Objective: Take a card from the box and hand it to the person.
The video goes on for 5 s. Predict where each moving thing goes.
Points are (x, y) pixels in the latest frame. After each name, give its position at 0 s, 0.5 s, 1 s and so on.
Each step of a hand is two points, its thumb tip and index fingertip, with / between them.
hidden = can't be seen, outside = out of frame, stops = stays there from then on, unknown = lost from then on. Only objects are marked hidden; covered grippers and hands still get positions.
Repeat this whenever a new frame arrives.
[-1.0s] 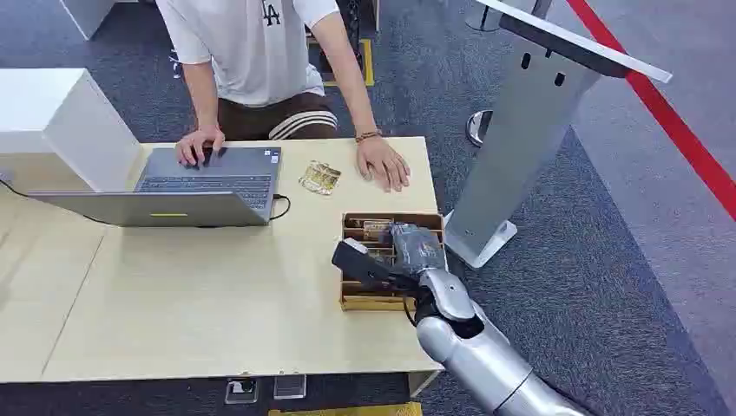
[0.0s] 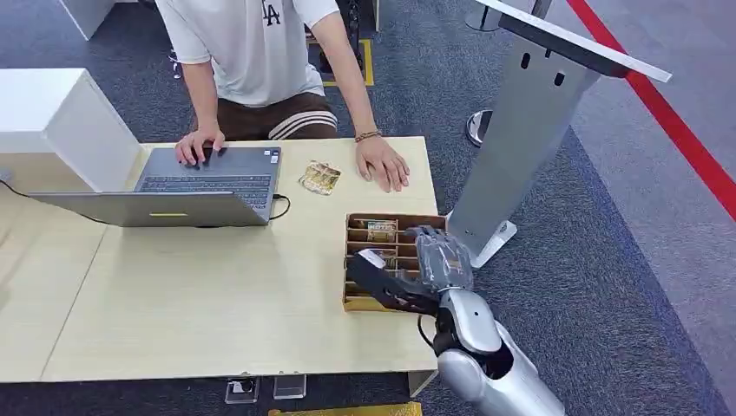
robot hand: (393, 271)/(406, 231) (392, 270)/(400, 239) (391, 269)/(394, 247) (390, 268)/(389, 255) stops

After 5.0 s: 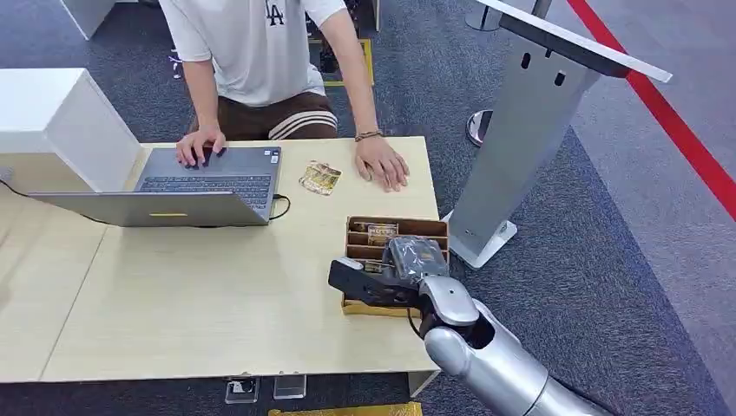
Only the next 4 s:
gold printed card: (379, 267) (375, 232) (360, 195) (360, 200) (352, 202) (316, 178) (305, 182) stops
robot hand: (390, 265)/(389, 259) (389, 235)/(390, 229) (383, 205)/(384, 198) (378, 208)/(379, 201) (376, 234)/(386, 149) (376, 282)/(400, 205) (415, 300)/(443, 236) (416, 304)/(438, 238) (416, 307)/(432, 241)
human hand on the left: (215, 152)/(202, 162) (215, 151)/(200, 162) (216, 151)/(200, 162) (217, 152)/(199, 163) (217, 152)/(200, 163) (219, 152)/(200, 163) (213, 157)/(191, 169) stops
human hand on the right: (368, 179)/(388, 191) (367, 186)/(386, 204) (381, 203)/(397, 226) (370, 201)/(382, 224) (361, 199)/(379, 228) (319, 161)/(335, 172) (373, 176)/(389, 187) stops

